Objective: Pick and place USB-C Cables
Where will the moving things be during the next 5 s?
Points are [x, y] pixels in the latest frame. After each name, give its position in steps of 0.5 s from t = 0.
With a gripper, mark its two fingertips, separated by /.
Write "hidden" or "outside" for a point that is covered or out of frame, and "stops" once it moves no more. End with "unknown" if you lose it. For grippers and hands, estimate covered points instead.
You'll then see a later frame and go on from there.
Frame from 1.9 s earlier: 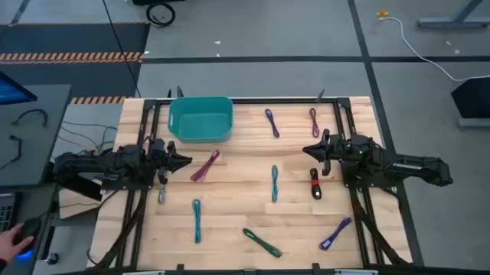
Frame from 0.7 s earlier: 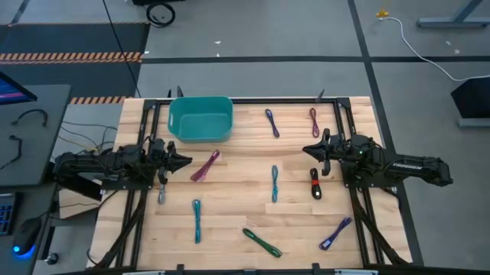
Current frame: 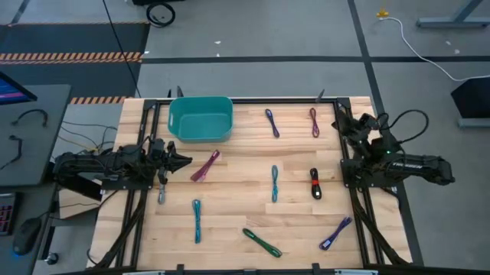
navy blue coiled cable: [272, 123] [272, 123] [272, 123] [272, 123] [272, 124] [262, 110] [215, 94] [211, 118] [212, 124] stops
robot's right gripper: [336, 107]/[335, 106] [291, 112]/[291, 112] [268, 113]/[271, 112] [269, 116]/[275, 115] [268, 123]/[273, 121] [262, 111]/[262, 110] [209, 92]/[210, 91] [206, 116]/[207, 115] [208, 118]/[210, 115] [216, 106]/[219, 101] [249, 115]/[252, 110]

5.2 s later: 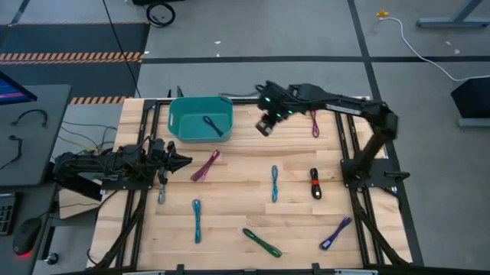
black cable with red strap: [315, 183] [315, 183] [315, 183] [313, 181] [287, 157] [237, 124] [209, 122] [205, 124] [197, 118] [187, 113] [184, 122]
robot's left gripper: [191, 160]/[191, 161] [191, 160]/[191, 161] [191, 157]/[191, 158] [184, 148]/[183, 149] [180, 127]/[180, 127] [204, 131]/[206, 135] [210, 128]/[214, 136] [212, 131]/[213, 133] [205, 126]/[206, 127] [189, 121]/[191, 122] [182, 129]/[186, 130]
robot's right gripper: [265, 124]/[269, 120] [302, 169]/[307, 167] [312, 184]/[323, 181] [311, 180]/[316, 179] [273, 157]/[274, 157] [234, 113]/[234, 112] [197, 119]/[198, 118] [200, 121]/[200, 119] [232, 117]/[235, 112] [254, 130]/[257, 124] [262, 135]/[266, 128]

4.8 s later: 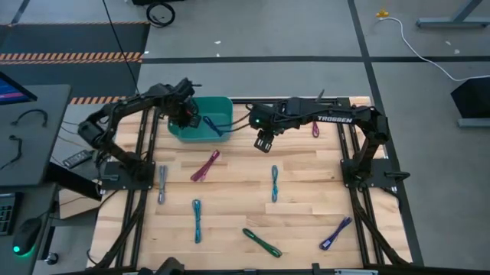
small magenta coiled cable: [314, 123] [314, 123] [314, 123] [314, 123] [314, 123] [315, 123] [312, 122] [291, 118] [230, 102] [213, 113] [210, 121]
robot's left gripper: [184, 126]/[187, 127] [175, 128]/[184, 130] [178, 107]/[188, 110] [185, 95]/[192, 98] [218, 98]/[223, 103] [230, 108]/[234, 113] [229, 108]/[232, 113] [206, 95]/[211, 100] [191, 79]/[196, 83] [186, 77]/[191, 81] [186, 77]/[191, 81]
robot's right gripper: [262, 135]/[265, 127] [270, 131]/[273, 123] [279, 125]/[283, 117] [276, 133]/[281, 128] [309, 123]/[316, 122] [311, 124]/[319, 123] [315, 127]/[316, 127] [294, 122]/[294, 122] [222, 102]/[223, 102] [211, 113]/[211, 114] [211, 112]/[215, 114]

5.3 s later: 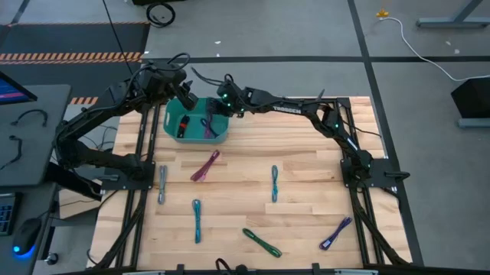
large magenta coiled cable: [205, 166] [205, 166] [205, 166] [205, 166] [205, 166] [205, 166] [206, 166] [207, 167] [209, 162] [200, 128] [196, 124]
robot's left gripper: [186, 77]/[191, 81] [186, 77]/[191, 81] [191, 81]/[196, 85] [193, 123]/[198, 126] [206, 161]/[213, 166] [207, 164]/[215, 172] [199, 170]/[206, 175] [205, 171]/[205, 172] [207, 167]/[208, 167] [198, 122]/[199, 122] [194, 128]/[196, 128]
robot's right gripper: [209, 109]/[216, 110] [237, 111]/[242, 106] [281, 134]/[285, 131] [287, 151]/[291, 147] [281, 148]/[284, 145] [280, 158]/[283, 155] [278, 156]/[281, 153] [275, 148]/[278, 145] [276, 144]/[279, 142] [276, 140]/[279, 138] [276, 140]/[279, 137]

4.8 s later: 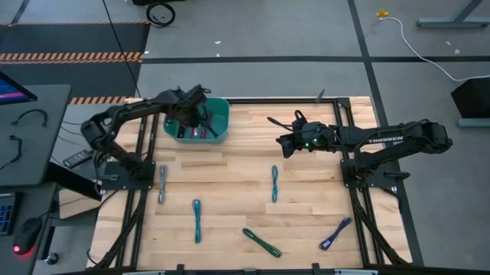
turquoise coiled cable: [197, 221] [197, 221] [197, 221] [197, 221] [197, 221] [197, 221] [202, 213] [208, 166] [188, 107] [185, 123] [189, 126]
robot's left gripper: [194, 125]/[196, 125] [191, 128]/[197, 129] [191, 116]/[199, 119] [199, 149]/[205, 154] [195, 204]/[203, 203] [194, 217]/[203, 216] [201, 216]/[202, 216] [209, 156]/[210, 156] [188, 98]/[189, 98] [187, 118]/[189, 119] [184, 118]/[191, 120]

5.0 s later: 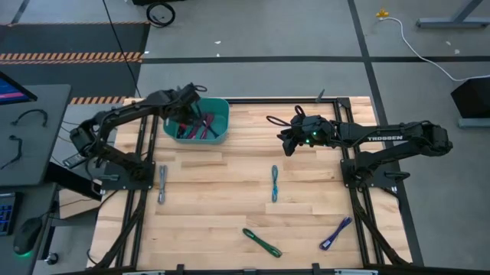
silver grey coiled cable: [162, 184] [162, 184] [162, 184] [162, 184] [162, 184] [172, 188] [180, 190] [190, 157] [205, 121] [211, 123] [213, 126]
robot's left gripper: [184, 118]/[191, 120] [185, 118]/[192, 122] [173, 152]/[181, 154] [165, 184]/[174, 185] [161, 182]/[172, 183] [165, 186]/[173, 188] [180, 187]/[181, 188] [205, 173]/[206, 174] [207, 105]/[208, 105] [215, 116]/[217, 116] [215, 119]/[220, 119]
robot's right gripper: [277, 136]/[280, 132] [277, 136]/[280, 133] [277, 136]/[280, 132] [277, 136]/[280, 132] [277, 131]/[281, 129] [276, 125]/[279, 123] stops

